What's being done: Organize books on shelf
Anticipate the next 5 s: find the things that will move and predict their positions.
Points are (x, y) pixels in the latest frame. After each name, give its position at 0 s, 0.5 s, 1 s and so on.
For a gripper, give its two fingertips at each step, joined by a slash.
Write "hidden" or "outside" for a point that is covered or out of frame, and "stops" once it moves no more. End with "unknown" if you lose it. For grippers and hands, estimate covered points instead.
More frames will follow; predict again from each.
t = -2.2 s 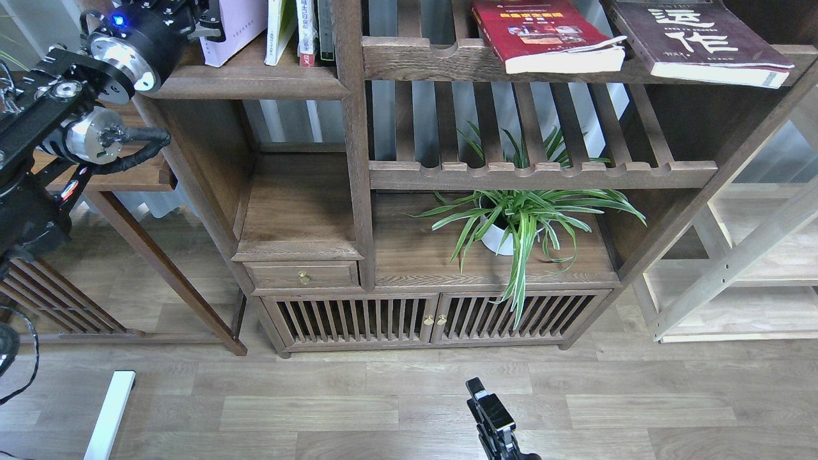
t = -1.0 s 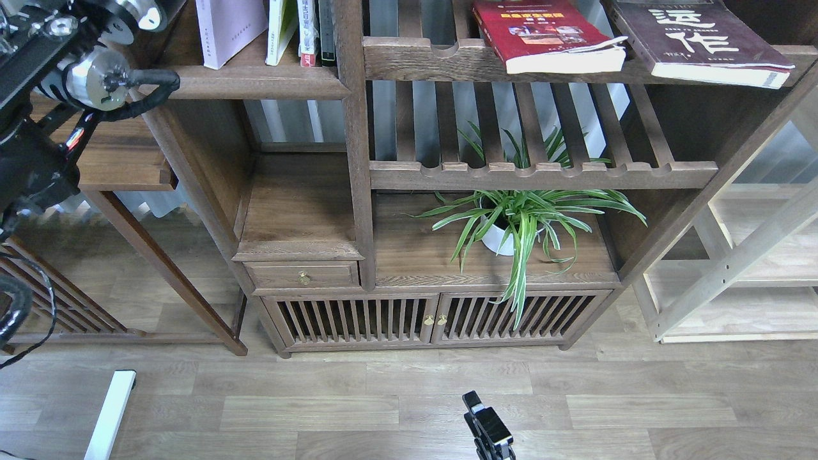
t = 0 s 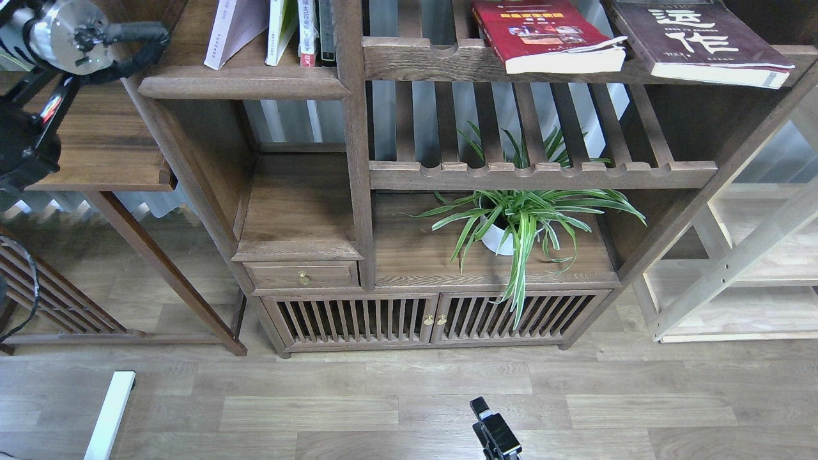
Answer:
robot's left gripper: outside outside outside outside (120, 7)/(159, 50) (137, 136)/(183, 172) (159, 185)/(211, 226) (152, 210)/(204, 244) (154, 207)/(206, 241) (152, 202)/(204, 237) (143, 197)/(196, 232)
robot's right gripper: (501, 405)/(459, 425) (504, 383)/(456, 406) (505, 360)/(457, 383) (505, 330)/(457, 353) (490, 281)/(440, 304) (482, 242)/(430, 265) (522, 217)/(469, 238) (625, 157)/(563, 171) (707, 127)/(638, 138) (724, 66)/(650, 78) (736, 62)/(661, 73)

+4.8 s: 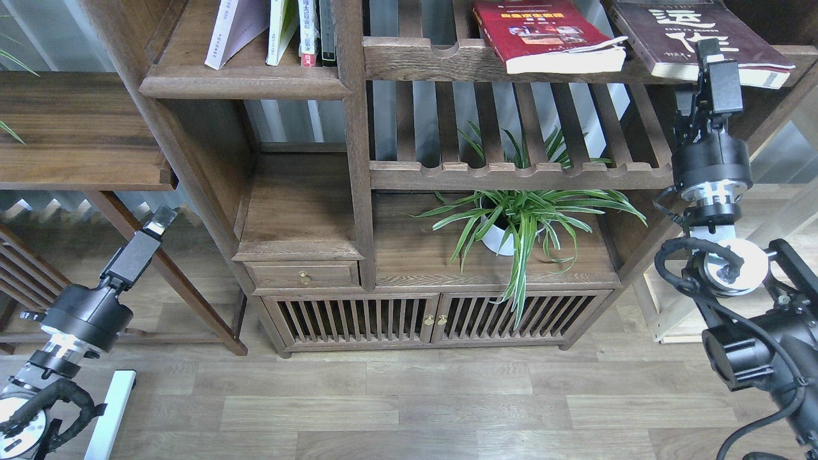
maroon book with large white characters: (697, 33) (697, 33) (697, 33) (693, 33) (692, 33) (695, 30) (702, 53) (703, 108) (683, 202) (582, 271) (461, 304)
robot's left gripper: (145, 199)/(198, 233) (142, 195)/(196, 230) (129, 190)/(184, 225) (128, 190)/(184, 224) (121, 189)/(178, 223) (122, 190)/(178, 224) (131, 194)/(185, 228) (148, 196)/(200, 231) (179, 207)/(228, 242) (230, 257)/(272, 292) (283, 310)/(321, 345)
robot's right gripper: (730, 65)/(655, 75) (746, 60)/(671, 69) (734, 51)/(678, 55) (721, 64)/(698, 65) (711, 70)/(696, 71) (708, 63)/(693, 63) (719, 93)/(705, 92) (711, 178)/(699, 178) (701, 255)/(691, 255) (603, 299)/(594, 301) (489, 327)/(481, 330)

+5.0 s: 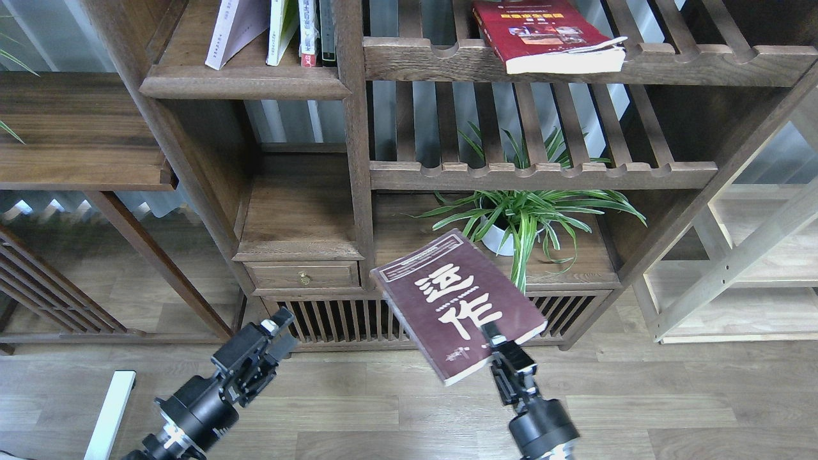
maroon book with large white characters: (458, 305) (403, 317) (382, 333) (369, 341) (367, 342) (364, 342) (363, 344) (355, 343) (330, 332) (263, 296) (182, 260)
robot's left gripper: (284, 311)/(322, 347) (301, 332)/(337, 364) (303, 335)/(335, 362) (315, 342)/(343, 367) (326, 341)/(347, 360) (338, 349)/(348, 359) (339, 351)/(344, 356) (334, 354)/(335, 355) (315, 345)/(316, 346) (238, 304)/(239, 304) (165, 276)/(165, 276)
robot's right gripper: (487, 327)/(479, 330) (427, 344)/(419, 348) (409, 360)/(401, 365) (408, 358)/(399, 364) (406, 359)/(398, 365) (406, 359)/(398, 365) (407, 359)/(398, 366) (408, 365)/(398, 371) (479, 348)/(433, 374) (526, 329)/(482, 350) (522, 304)/(478, 325)

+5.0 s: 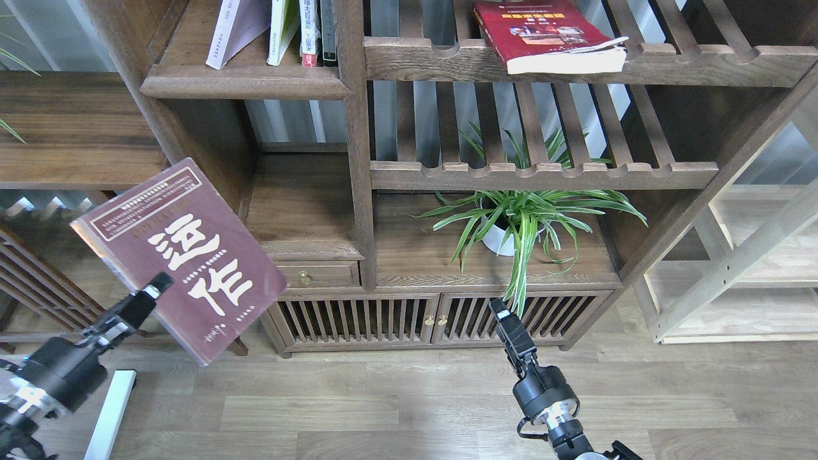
maroon book with large white characters: (180, 259) (139, 229) (101, 185) (77, 101) (99, 40) (127, 4) (134, 0) (131, 0) (126, 0) (128, 0) (155, 0)
robot's left gripper: (163, 275)/(164, 276) (131, 245)/(131, 245) (76, 198)/(76, 199) (39, 111)/(39, 112) (59, 29)/(60, 30) outside outside outside outside outside outside

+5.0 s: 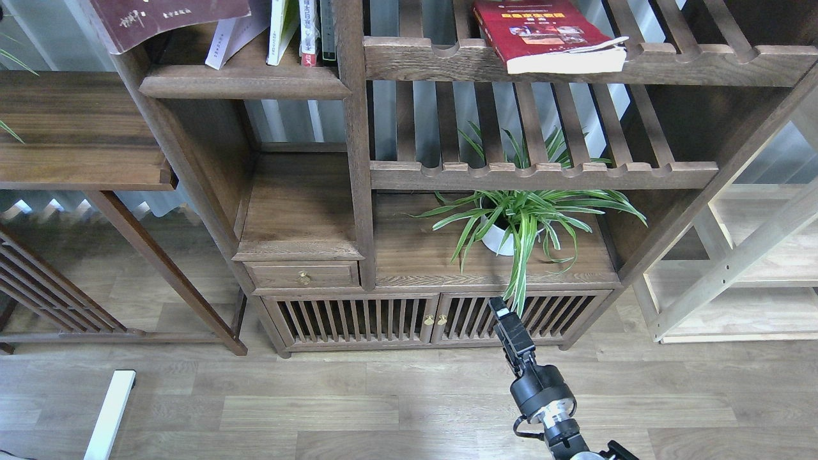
maroon book with large white characters: (156, 0) (204, 0) (192, 0) (131, 0) (135, 0) (140, 0) (152, 0) (171, 0) (195, 0) (211, 0) (224, 0)
robot's right gripper: (522, 304)/(477, 324) (531, 304)/(485, 323) (531, 303)/(485, 323) (527, 305)/(482, 324) (523, 312)/(478, 332) (522, 316)/(477, 337) (522, 316)/(477, 337) (524, 324)/(478, 344) (527, 332)/(481, 352) stops

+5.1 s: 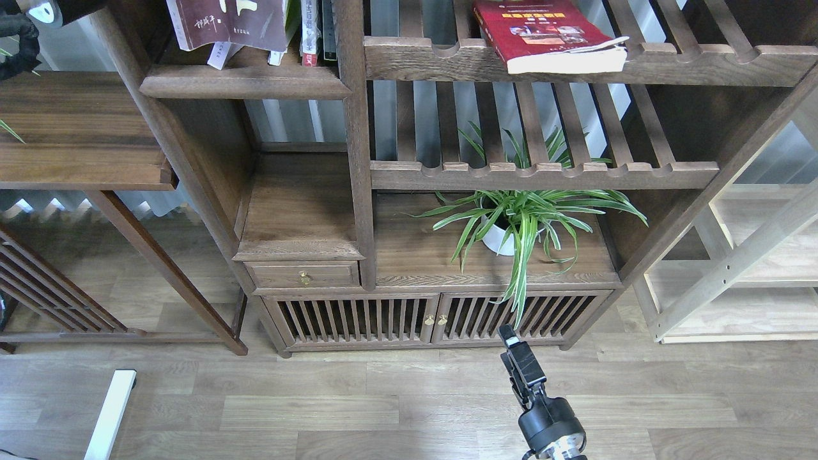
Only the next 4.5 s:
maroon book with large white characters: (226, 0) (233, 0) (258, 42) (268, 49) stops
robot's left gripper: outside outside outside outside outside outside/(82, 1) (88, 117)/(115, 156) (165, 231)/(193, 272) (189, 283)/(214, 322) (188, 289)/(214, 327)
robot's right gripper: (530, 332)/(484, 351) (533, 339)/(486, 358) (532, 340)/(486, 359) (531, 340)/(485, 359) (522, 309)/(474, 330) (509, 278)/(461, 300) (510, 255)/(460, 276) (507, 212)/(457, 233) (528, 172)/(473, 190) (550, 119)/(491, 139)

